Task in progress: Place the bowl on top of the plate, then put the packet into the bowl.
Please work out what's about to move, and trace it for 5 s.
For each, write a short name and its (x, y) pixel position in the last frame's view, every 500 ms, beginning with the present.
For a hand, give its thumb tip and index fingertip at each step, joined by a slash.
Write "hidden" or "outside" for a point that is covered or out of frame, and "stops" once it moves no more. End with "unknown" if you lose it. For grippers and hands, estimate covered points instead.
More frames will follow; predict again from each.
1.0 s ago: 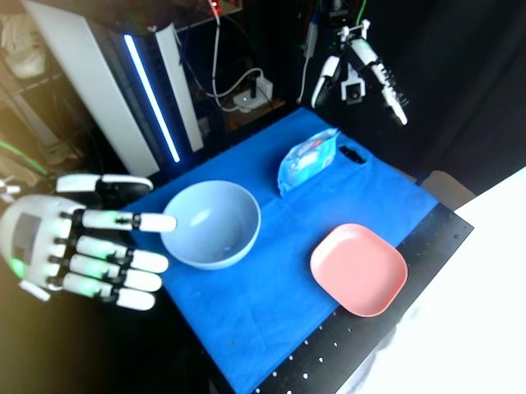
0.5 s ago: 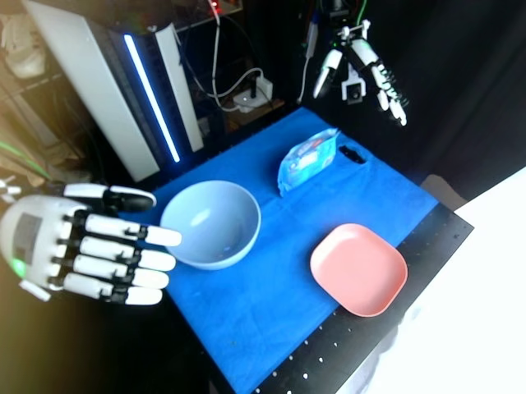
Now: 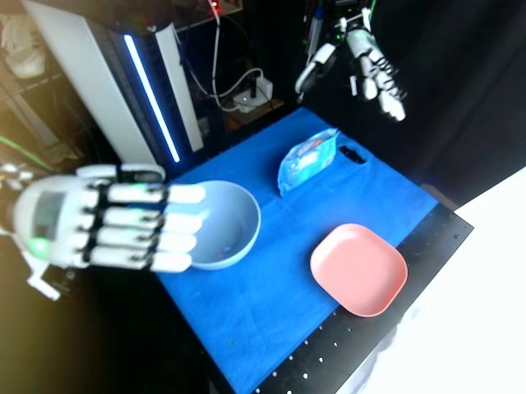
light blue bowl: (210, 225) (210, 225) (214, 227) (223, 224) (215, 238) (229, 238) (279, 246) (335, 257) (357, 254) (374, 253) (372, 252)
left robot hand: (163, 174)/(204, 194) (169, 167)/(236, 176) (172, 203)/(232, 219) (187, 214)/(228, 218) (196, 218)/(232, 220) (215, 213)/(252, 214) (264, 215)/(300, 217) (320, 222)/(355, 228) (335, 217)/(370, 220) (345, 213)/(380, 215) (334, 209)/(376, 221)
right robot hand: (298, 93)/(370, 98) (295, 93)/(362, 111) (294, 95)/(360, 113) (296, 96)/(363, 113) (298, 97)/(365, 110) (298, 97)/(364, 111) (297, 100)/(362, 114) (297, 103)/(363, 119) (298, 106)/(363, 122) stops

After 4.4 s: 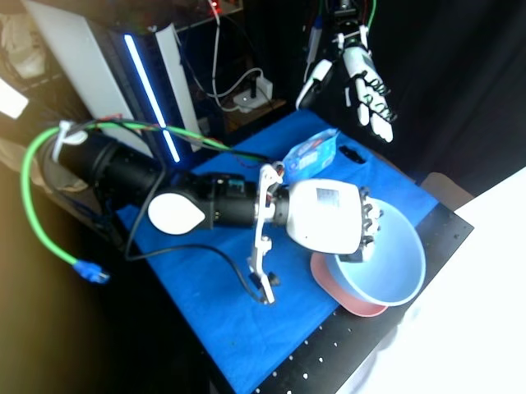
blue wipes packet: (307, 161) (307, 161) (307, 161) (307, 161) (307, 161) (310, 161) (326, 157) (351, 149) (376, 141) (381, 194) (385, 246)
left robot hand: (348, 213)/(381, 214) (336, 210)/(377, 220) (324, 207)/(373, 225) (312, 204)/(368, 231) (294, 169)/(378, 194) (266, 141)/(349, 151) (251, 136)/(329, 142) (248, 146)/(321, 157) (244, 156)/(312, 171) (249, 162)/(315, 174) (255, 169)/(318, 177)
right robot hand: (298, 108)/(364, 124) (298, 107)/(364, 123) (298, 106)/(364, 123) (298, 106)/(364, 122) (299, 113)/(363, 133) (312, 127)/(352, 171) (335, 127)/(361, 180) (361, 115)/(385, 167) (388, 103)/(408, 153) (370, 150)/(422, 202) (351, 197)/(436, 250)

